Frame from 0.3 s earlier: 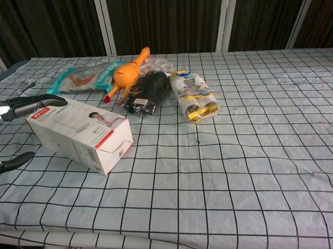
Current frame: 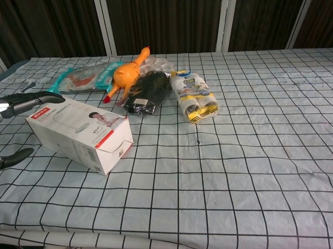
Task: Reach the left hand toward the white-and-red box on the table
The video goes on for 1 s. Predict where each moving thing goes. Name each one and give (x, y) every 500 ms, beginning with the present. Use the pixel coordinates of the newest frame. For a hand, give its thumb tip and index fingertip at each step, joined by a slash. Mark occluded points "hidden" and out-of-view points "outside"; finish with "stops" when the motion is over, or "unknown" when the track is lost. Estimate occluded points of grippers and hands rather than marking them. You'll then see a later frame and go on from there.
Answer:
left robot hand: (33, 149)/(65, 100) (33, 153)/(70, 124) (37, 148)/(75, 122)

